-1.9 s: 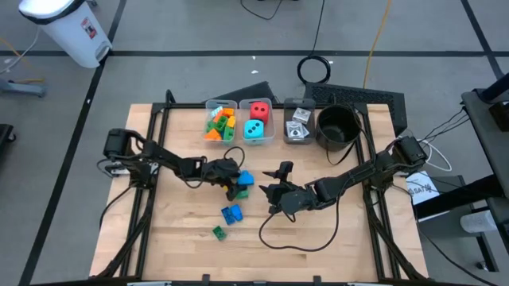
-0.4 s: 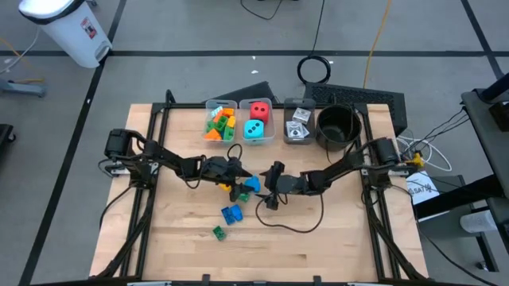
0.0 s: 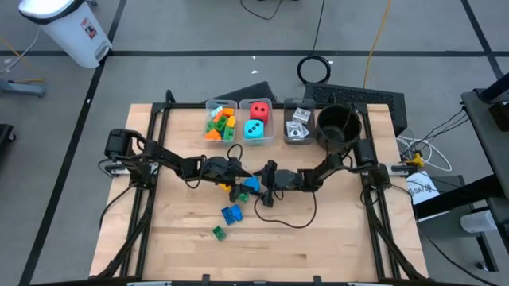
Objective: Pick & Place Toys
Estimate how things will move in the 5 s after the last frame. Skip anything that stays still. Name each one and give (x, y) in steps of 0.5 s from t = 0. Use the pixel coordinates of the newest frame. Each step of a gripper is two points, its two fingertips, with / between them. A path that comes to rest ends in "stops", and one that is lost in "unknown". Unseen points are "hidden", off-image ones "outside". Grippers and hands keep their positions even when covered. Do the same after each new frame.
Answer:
large blue block: (251, 184) (251, 184) (257, 180) (260, 177) (261, 177) (260, 177) (258, 174) (228, 127) (217, 115) (211, 119) (209, 125)
robot's left gripper: (252, 176)/(254, 189) (252, 176)/(254, 189) (253, 176)/(256, 187) (255, 175)/(257, 186) (257, 175)/(259, 185) (262, 177)/(263, 187) (263, 177)/(264, 181) (235, 131)/(239, 135) (213, 113)/(218, 116) (210, 111)/(223, 117) (212, 116)/(223, 126)
robot's right gripper: (250, 192)/(253, 175) (250, 189)/(251, 178) (256, 183)/(257, 171) (260, 180)/(262, 168) (260, 181)/(262, 169) (256, 182)/(258, 169) (257, 183)/(259, 170) (267, 183)/(271, 169) (271, 178)/(275, 164) stops

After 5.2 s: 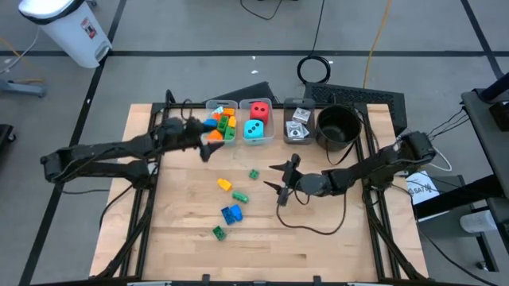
small green block: (254, 174) (254, 174) (253, 176) (254, 176) (256, 175) (257, 174) (255, 171) hidden (231, 112) stops
robot's left gripper: (217, 126)/(225, 141) (217, 135)/(222, 152) (219, 141)/(223, 156) (231, 151)/(234, 163) (255, 167)/(256, 179) (265, 175)/(265, 184) (263, 165)/(264, 167) (227, 115)/(230, 117) (215, 105)/(222, 109) (219, 111)/(227, 120) (217, 141)/(218, 154)
robot's right gripper: (265, 180)/(270, 167) (252, 180)/(256, 169) (250, 180)/(253, 172) (251, 178)/(253, 173) (254, 174)/(256, 169) (255, 174)/(257, 168) (255, 177)/(258, 169) (271, 174)/(274, 166) (276, 164)/(280, 156) (273, 170)/(277, 162) (260, 192)/(261, 183)

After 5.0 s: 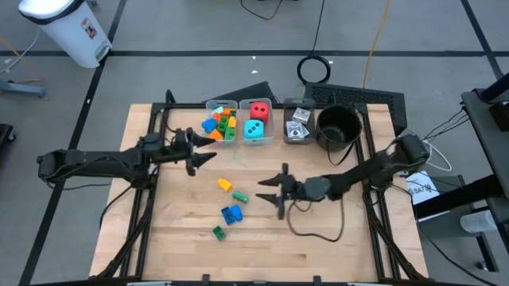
long green block: (240, 196) (239, 197) (238, 200) (237, 199) (241, 187) (245, 176) (236, 155) (225, 132) (219, 115) stops
robot's left gripper: (217, 141)/(218, 154) (215, 140)/(216, 153) (215, 140)/(216, 153) (215, 140)/(216, 153) (220, 154)/(219, 164) (237, 164)/(238, 175) (250, 171)/(250, 180) (242, 148)/(243, 151) (212, 111)/(215, 113) (211, 107)/(223, 114) (224, 154)/(225, 167)
robot's right gripper: (260, 192)/(261, 183) (243, 201)/(244, 190) (242, 206)/(243, 195) (241, 203)/(242, 197) (245, 192)/(245, 187) (250, 179)/(252, 174) (251, 179)/(252, 174) (256, 179)/(261, 167) (271, 167)/(277, 155) (270, 169)/(275, 158) (269, 172)/(274, 161)

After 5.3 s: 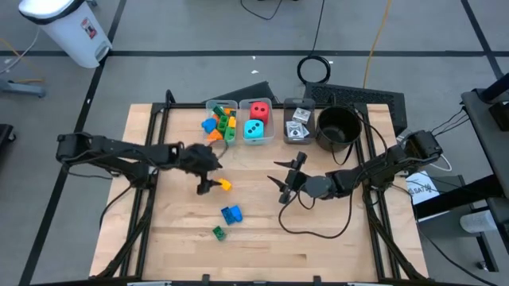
yellow block: (224, 184) (225, 184) (232, 180) (249, 174) (262, 171) (258, 162) (243, 130) (230, 105) (229, 105) (231, 108) (231, 109)
robot's left gripper: (223, 169)/(222, 184) (226, 176)/(224, 191) (233, 179)/(233, 185) (256, 170)/(257, 177) (266, 167)/(266, 176) (265, 169)/(266, 177) (243, 123)/(247, 129) (231, 102)/(236, 106) (226, 104)/(231, 107) (219, 105)/(229, 112) (221, 150)/(223, 162)
robot's right gripper: (268, 174)/(273, 163) (268, 175)/(273, 163) (268, 175)/(273, 164) (261, 185)/(265, 171) (252, 180)/(256, 164) (253, 185)/(256, 170) (253, 185)/(255, 174) stops

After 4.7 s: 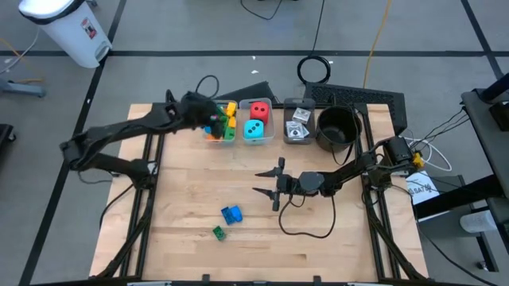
dark green block: (219, 233) (219, 233) (219, 233) hidden hidden hidden (227, 213) (221, 151) (216, 114) stops
robot's left gripper: (217, 111)/(226, 119) (218, 188)/(215, 201) (216, 225)/(208, 238) (224, 224)/(217, 235) (226, 222)/(219, 234) (225, 226)/(221, 233) (229, 217)/(227, 225) (222, 146)/(225, 154) (213, 113)/(218, 119) (216, 113)/(221, 117) (211, 105)/(223, 114)

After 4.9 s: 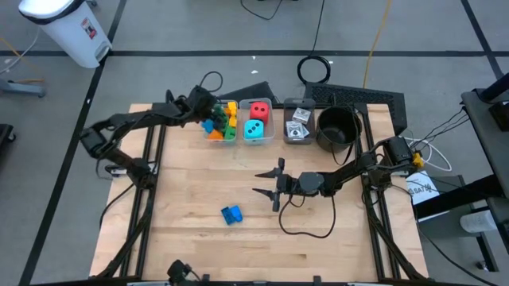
dark blue block: (228, 215) (228, 215) (228, 215) (230, 212) (233, 204) (237, 195) (236, 177) (228, 143) hidden hidden hidden
small light blue block: (236, 212) (236, 212) (236, 212) (238, 211) (244, 210) (249, 208) stops
robot's left gripper: (212, 108)/(223, 117) (214, 108)/(223, 123) (223, 163)/(219, 185) (229, 210)/(219, 229) (236, 197)/(229, 216) (237, 190)/(234, 210) (239, 178)/(239, 199) (223, 133)/(231, 154) (215, 120)/(226, 135) (221, 130)/(230, 147) (219, 123)/(229, 140)
robot's right gripper: (253, 187)/(255, 176) (253, 187)/(255, 176) (256, 189)/(257, 178) (274, 186)/(274, 175) stops

